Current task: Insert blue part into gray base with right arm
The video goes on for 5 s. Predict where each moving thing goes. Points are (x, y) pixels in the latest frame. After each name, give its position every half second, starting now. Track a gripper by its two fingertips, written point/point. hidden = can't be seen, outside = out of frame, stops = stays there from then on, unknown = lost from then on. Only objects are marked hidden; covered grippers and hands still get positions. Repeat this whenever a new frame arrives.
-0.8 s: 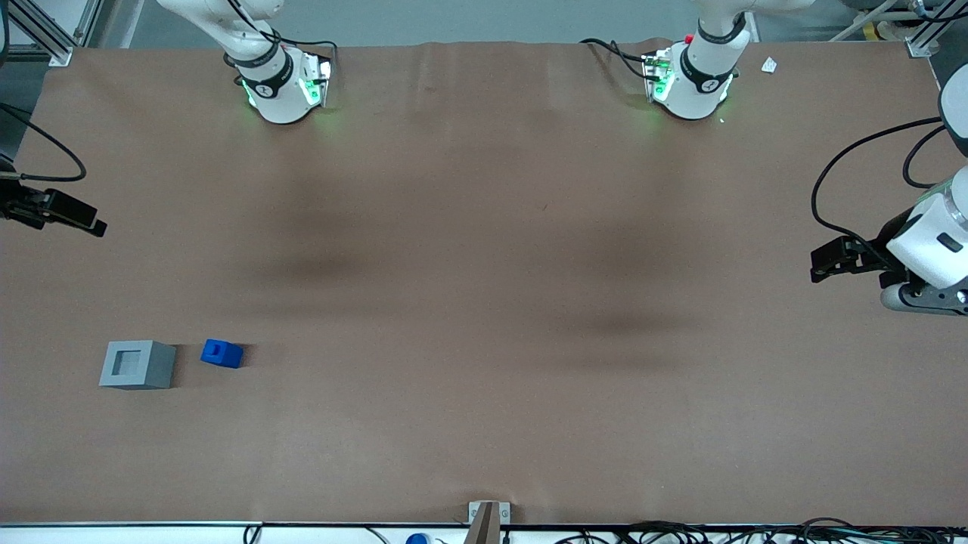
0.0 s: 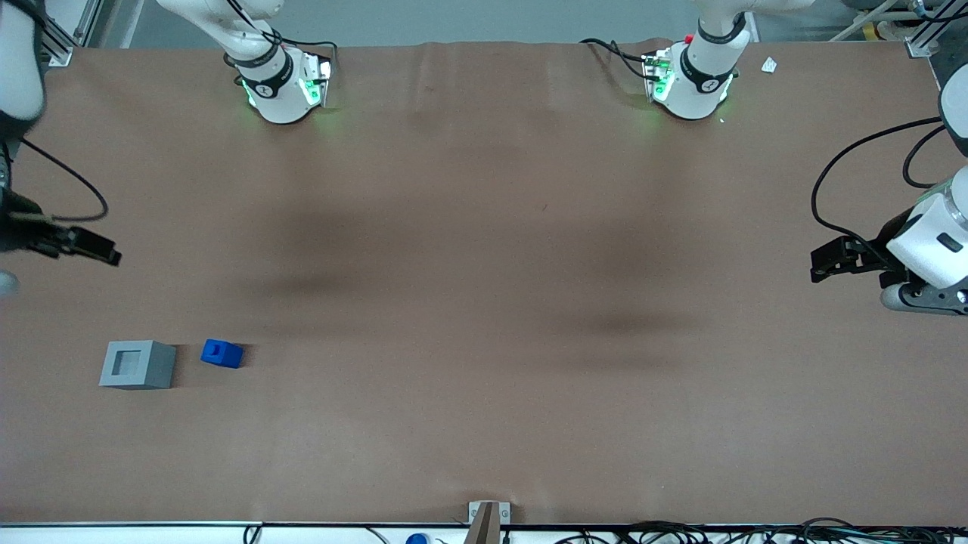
blue block part: (222, 354) (222, 354) (222, 354) (222, 354) (222, 354) (213, 350) (172, 348) (131, 354) (119, 358) stops
gripper: (64, 254)/(118, 261) (132, 327)/(178, 332) (176, 351)/(215, 357) (190, 353)/(228, 360) (200, 355)/(231, 360) (205, 355)/(225, 359) (144, 352)/(168, 352) (109, 359)/(133, 357) (98, 363)/(122, 363) stops

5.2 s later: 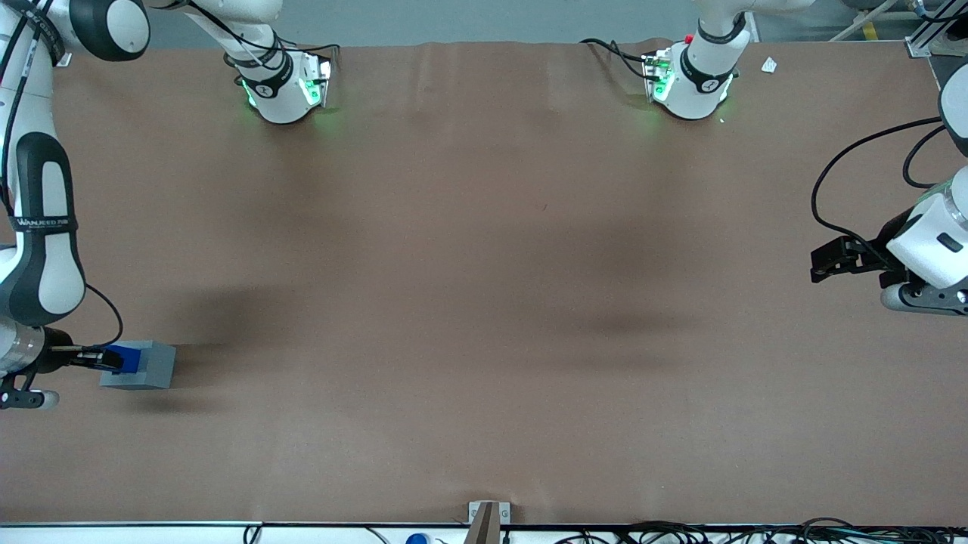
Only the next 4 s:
gripper: (99, 363)/(122, 364) (99, 366)/(122, 367) (101, 367)/(125, 368) (102, 370)/(125, 370) (101, 370)/(127, 369) (103, 370)/(141, 370) (69, 344)/(112, 345) (56, 295)/(104, 302) (59, 228)/(116, 235)

